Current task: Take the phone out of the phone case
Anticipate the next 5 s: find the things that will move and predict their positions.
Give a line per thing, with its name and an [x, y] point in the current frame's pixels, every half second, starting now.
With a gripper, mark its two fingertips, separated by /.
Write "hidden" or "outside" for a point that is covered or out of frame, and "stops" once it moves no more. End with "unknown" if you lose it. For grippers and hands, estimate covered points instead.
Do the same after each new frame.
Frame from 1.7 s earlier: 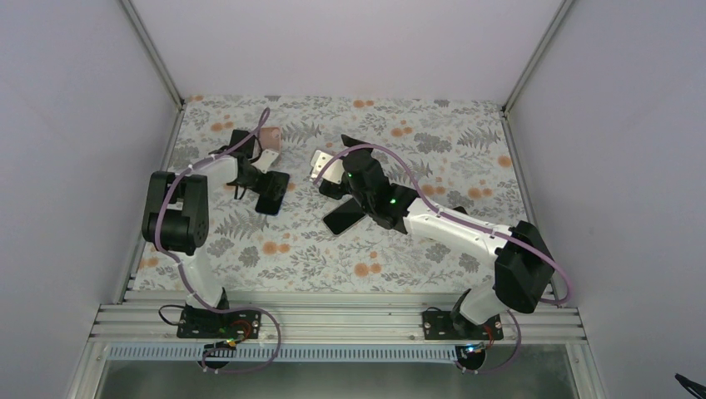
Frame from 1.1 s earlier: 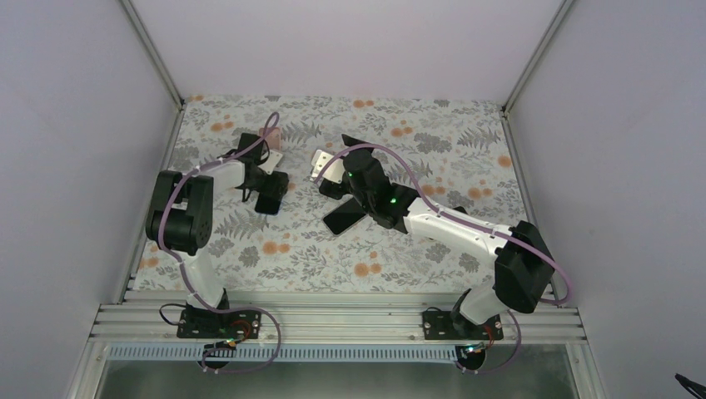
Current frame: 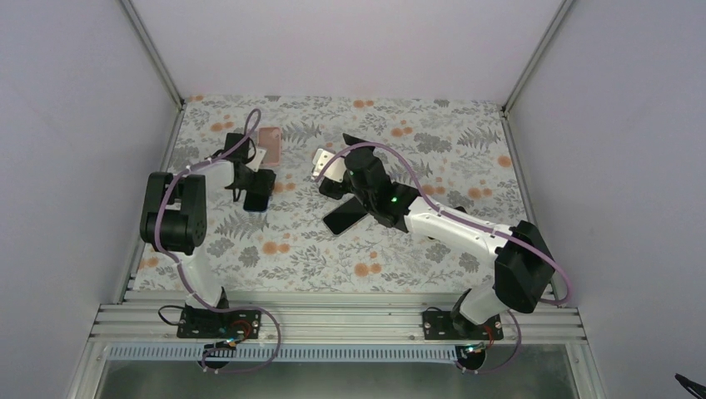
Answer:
black phone: [338, 176] [338, 176] [338, 176] [338, 176] [338, 176] [337, 172] [336, 165] [334, 159] [337, 152] [340, 144] [346, 143]
black phone case: [338, 176] [338, 176] [338, 176] [338, 176] [338, 176] [337, 172] [336, 165] [334, 159] [337, 152] [340, 144] [346, 143]
robot's left gripper: [244, 180]/[273, 187] [247, 161]/[276, 172] [285, 150]/[311, 167] [316, 160]/[340, 178] [325, 174]/[349, 189] [326, 173]/[347, 186] [323, 173]/[344, 186] [318, 157]/[340, 169] [319, 139]/[344, 151] [323, 138]/[348, 150] [331, 141]/[355, 154]
robot's right gripper: [328, 168]/[346, 135] [328, 165]/[346, 132] [350, 140]/[377, 111] [385, 120]/[419, 98] [389, 119]/[424, 98] [389, 119]/[424, 98] [384, 121]/[418, 102] [372, 123]/[404, 110] [358, 130]/[382, 127] [350, 132]/[365, 134] [350, 135]/[356, 137]

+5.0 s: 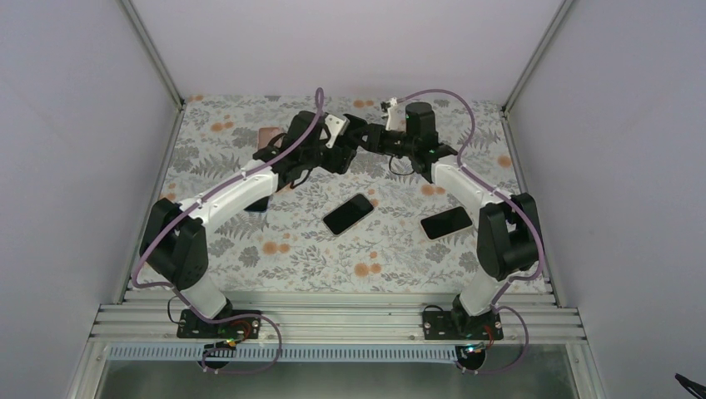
black phone: [346, 143] [351, 144] [353, 144] [352, 146] [351, 152] [351, 158] [350, 151] [350, 151] [352, 151] [355, 148] [357, 146]
black phone case: [346, 143] [351, 144] [353, 144] [352, 146] [351, 152] [351, 158] [350, 151] [350, 151] [352, 151] [355, 148] [357, 146]
robot's left gripper: [332, 140]/[356, 153] [332, 140]/[360, 160] [319, 131]/[340, 151] [333, 145]/[340, 163] [343, 155]/[344, 165] [343, 156]/[344, 158] [342, 149]/[343, 151] [342, 149]/[342, 151] [337, 148]/[339, 160] [332, 160]/[334, 173] [334, 166]/[335, 175]
robot's right gripper: [350, 135]/[355, 137] [355, 136]/[356, 136] [364, 130]/[364, 130] [362, 139]/[362, 139] [359, 143]/[358, 142] [360, 141]/[360, 135] [349, 153]/[350, 148] [349, 149]/[350, 146] [353, 146]/[353, 145] [357, 143]/[357, 142] [358, 142]/[358, 141]

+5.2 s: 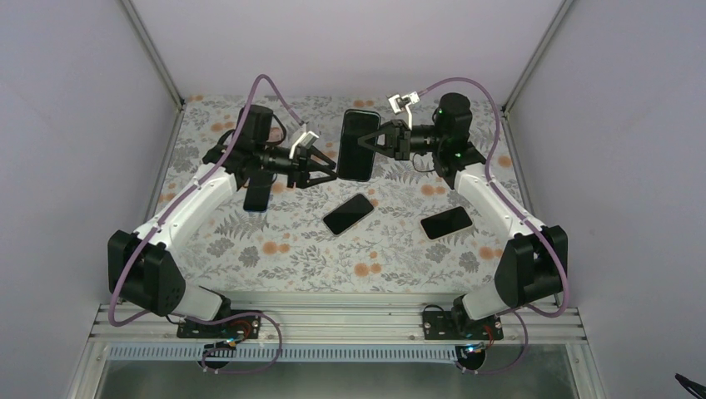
robot's right gripper: [358, 141]/[358, 140] [358, 141]/[358, 140] [359, 145]/[359, 144] [358, 146]/[357, 145] [358, 148]/[357, 147] [356, 149]/[355, 148] [357, 147]/[357, 146] [357, 147]/[357, 146] [357, 147]/[357, 146] [357, 148]/[356, 146] [358, 162]/[357, 160]

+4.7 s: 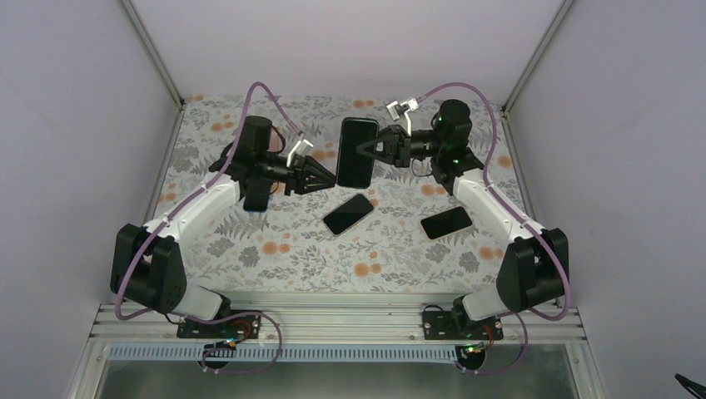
black phone: [356, 152] [357, 165] [357, 165] [357, 161] [359, 158] [358, 156] [355, 154] [353, 157] [351, 157] [350, 154] [344, 143]
black phone case: [356, 152] [357, 165] [357, 165] [357, 161] [359, 158] [358, 156] [355, 154] [353, 157] [351, 157] [350, 154] [344, 143]
robot's left gripper: [334, 178]/[334, 182] [331, 171]/[331, 181] [338, 178]/[333, 197] [340, 174]/[338, 189] [338, 171]/[336, 184] [336, 165]/[338, 176] [336, 165]/[336, 173] [340, 164]/[339, 172] [347, 163]/[346, 168] [344, 162]/[344, 163] [339, 152]/[339, 153]
robot's right gripper: [357, 150]/[356, 149] [358, 163]/[357, 162] [357, 160]/[356, 159] [357, 158]/[357, 157] [358, 156]/[357, 155] [357, 152]/[357, 151] [353, 152]/[353, 151] [351, 155]/[350, 154] [349, 156]/[349, 155] [346, 161]/[345, 157] [354, 155]/[355, 149]

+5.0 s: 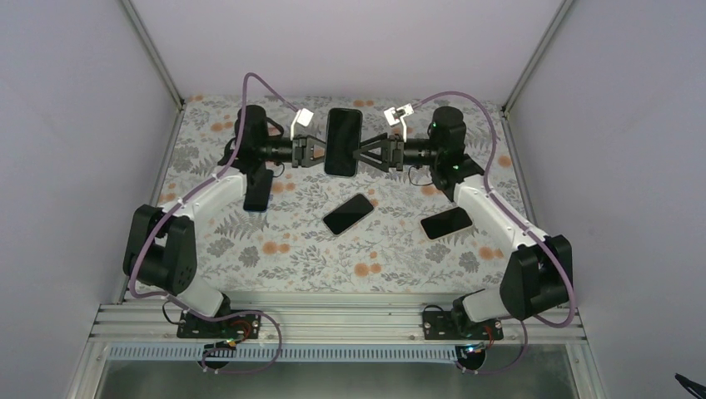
black phone: [343, 142] [323, 130] [323, 129] [327, 131] [328, 132] [323, 129] [326, 129] [333, 134] [339, 141] stops
black phone case: [343, 142] [323, 130] [323, 129] [327, 131] [328, 132] [323, 129] [326, 129] [333, 134] [339, 141] [335, 136] [328, 131]
robot's left gripper: [338, 152]/[338, 152] [321, 141]/[322, 140] [321, 140]/[321, 140] [326, 143]/[326, 144] [327, 144]/[328, 145] [320, 139]/[321, 139] [325, 140]/[325, 140] [330, 145]/[331, 145] [337, 151]/[338, 152] [338, 151]/[339, 152] [325, 141]/[327, 141]
robot's right gripper: [354, 155]/[355, 149] [353, 157]/[353, 156] [341, 164]/[342, 165] [341, 162]/[341, 163] [340, 160]/[341, 163] [341, 164]/[342, 167] [342, 164]/[342, 166] [342, 163]/[342, 165] [345, 156]/[346, 157] stops

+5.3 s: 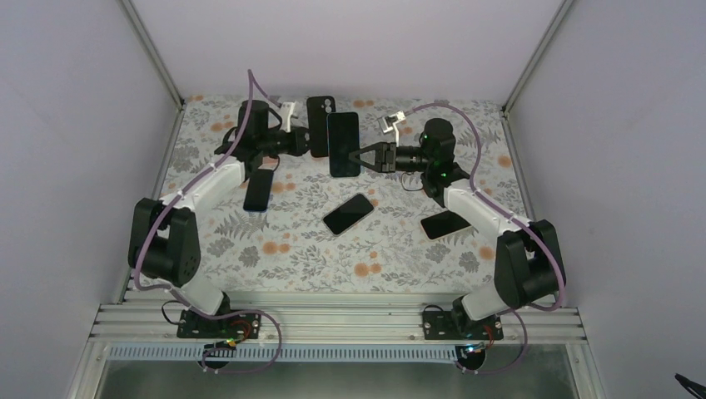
black phone: [344, 144] [346, 145] [345, 145] [345, 147] [344, 148] [344, 145] [344, 126] [344, 114] [341, 117] [335, 126] [328, 141]
black phone case: [322, 126] [317, 128] [313, 146] stops
robot's left gripper: [318, 136]/[321, 136] [312, 137]/[315, 137] [309, 154]/[312, 154] [307, 152]/[310, 152] [301, 154]/[309, 153] [291, 151]/[312, 150] [285, 110]/[311, 116] [304, 105]/[310, 119] [327, 113]/[327, 123] [332, 119]/[332, 120] [318, 142]/[318, 142]
robot's right gripper: [350, 156]/[350, 156] [352, 157]/[352, 157] [352, 158]/[352, 158] [351, 159]/[351, 159] [351, 159]/[351, 159] [351, 158]/[351, 158] [350, 143]/[350, 143] [350, 125]/[350, 125] [346, 130]/[346, 130] [345, 133]/[345, 132] [348, 144]/[346, 137]

